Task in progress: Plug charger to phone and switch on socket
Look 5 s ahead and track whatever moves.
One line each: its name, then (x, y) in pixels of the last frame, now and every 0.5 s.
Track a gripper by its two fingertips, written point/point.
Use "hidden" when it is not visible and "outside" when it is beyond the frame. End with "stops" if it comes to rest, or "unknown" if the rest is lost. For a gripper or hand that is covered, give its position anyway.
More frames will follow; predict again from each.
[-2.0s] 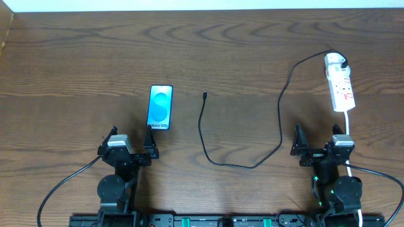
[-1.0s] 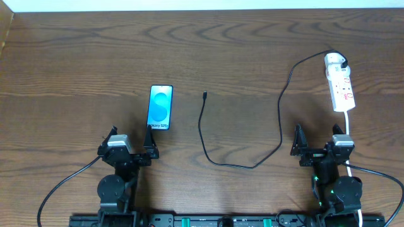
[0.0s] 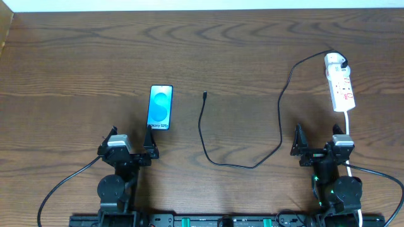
robot's left gripper: (118, 129)/(150, 127) (118, 129)/(150, 127) (118, 129)/(150, 127) (118, 129)/(150, 127) (118, 129)/(150, 127) (118, 129)/(150, 127) (118, 129)/(150, 127) (116, 129)/(148, 127) (119, 128)/(151, 127) (126, 116)/(158, 118) (133, 95)/(163, 95)

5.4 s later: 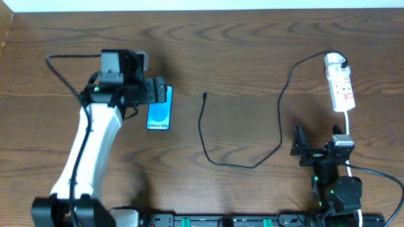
robot's left gripper: (139, 89)/(168, 88) (148, 97)/(175, 96) (146, 99)/(174, 98) (145, 98)/(173, 96) (147, 106)/(173, 104) (147, 104)/(173, 102) (147, 104)/(174, 104) (149, 105)/(175, 105) (149, 108)/(176, 106) stops

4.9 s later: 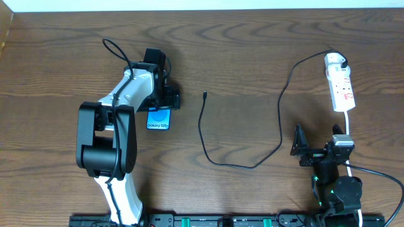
blue-screen smartphone: (160, 107) (160, 107) (160, 107) (160, 107) (161, 107) (161, 107) (161, 109) (160, 110) (161, 110) (166, 110) (171, 110)
robot's left gripper: (149, 110)/(176, 108) (149, 110)/(176, 109) (150, 110)/(175, 109) (151, 110)/(174, 109) (152, 110)/(173, 109) (152, 110)/(172, 109) (152, 111)/(172, 110) (152, 113)/(172, 112) (152, 113)/(172, 112) (154, 111)/(175, 109) (161, 113)/(181, 110)

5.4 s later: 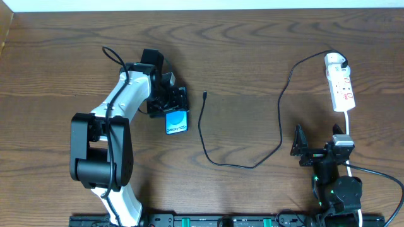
blue-screen smartphone: (175, 110) (193, 108) (204, 100) (209, 90) (211, 80) (212, 73) (213, 68) stops
robot's left gripper: (169, 114)/(188, 109) (186, 113)/(202, 106) (201, 106)/(213, 95) (204, 97)/(214, 83) (209, 86)/(216, 69) (211, 76)/(216, 57) (211, 76)/(215, 55) (213, 77)/(215, 55) stops
robot's right gripper: (298, 126)/(332, 126) (298, 126)/(332, 126) (298, 126)/(332, 126) (298, 126)/(332, 126) (298, 126)/(332, 126) (298, 126)/(332, 126) (298, 126)/(332, 126) (298, 126)/(332, 126) (297, 126)/(329, 128) (294, 112)/(327, 115) (283, 103)/(314, 104)

